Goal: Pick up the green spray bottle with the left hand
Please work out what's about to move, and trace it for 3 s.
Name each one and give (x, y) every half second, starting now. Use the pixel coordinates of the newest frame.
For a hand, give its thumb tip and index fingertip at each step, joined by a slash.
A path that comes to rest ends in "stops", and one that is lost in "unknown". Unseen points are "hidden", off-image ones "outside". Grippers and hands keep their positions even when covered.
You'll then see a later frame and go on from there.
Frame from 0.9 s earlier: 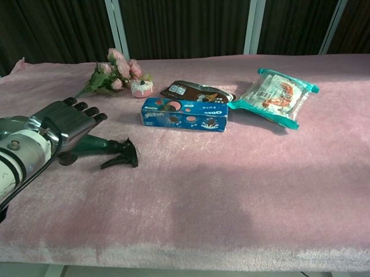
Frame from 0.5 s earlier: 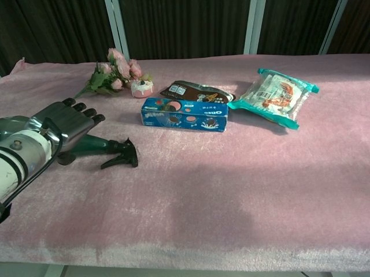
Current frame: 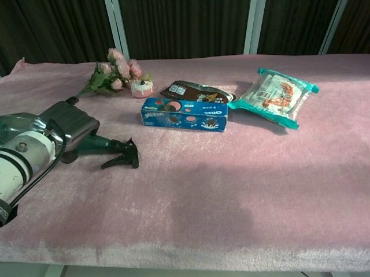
green spray bottle: (58, 138) (90, 98) (91, 68) (78, 82) (80, 90) (76, 90) (76, 91)
left robot hand: (65, 158)/(95, 132) (103, 107)/(110, 70) (87, 53)/(77, 26) (76, 77)/(68, 50) (77, 86)/(70, 57) (72, 85)/(61, 43) (61, 87)/(46, 36)

